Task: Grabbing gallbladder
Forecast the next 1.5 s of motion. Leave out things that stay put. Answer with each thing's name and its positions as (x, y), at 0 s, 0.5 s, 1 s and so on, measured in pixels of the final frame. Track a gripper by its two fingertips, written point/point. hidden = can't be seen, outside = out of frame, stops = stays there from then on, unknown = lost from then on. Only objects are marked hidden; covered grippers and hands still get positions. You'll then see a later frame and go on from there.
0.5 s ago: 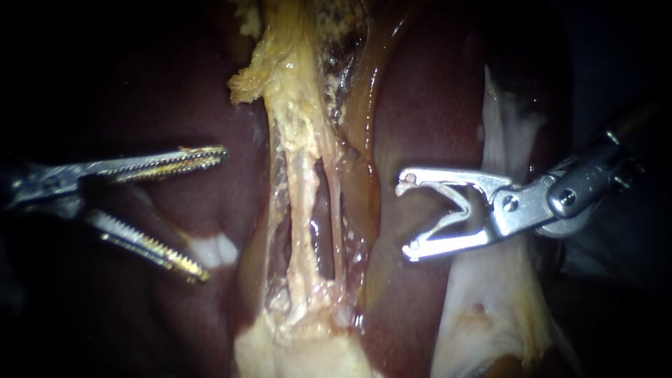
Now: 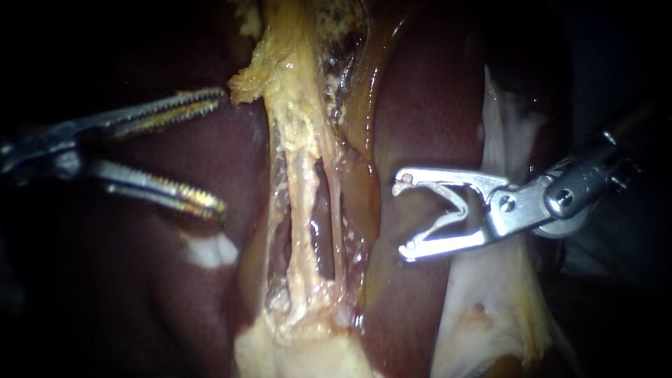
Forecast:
left gripper: (226, 96)/(224, 210) (252, 52)/(268, 127) (275, 51)/(289, 90) (284, 63)/(289, 71)

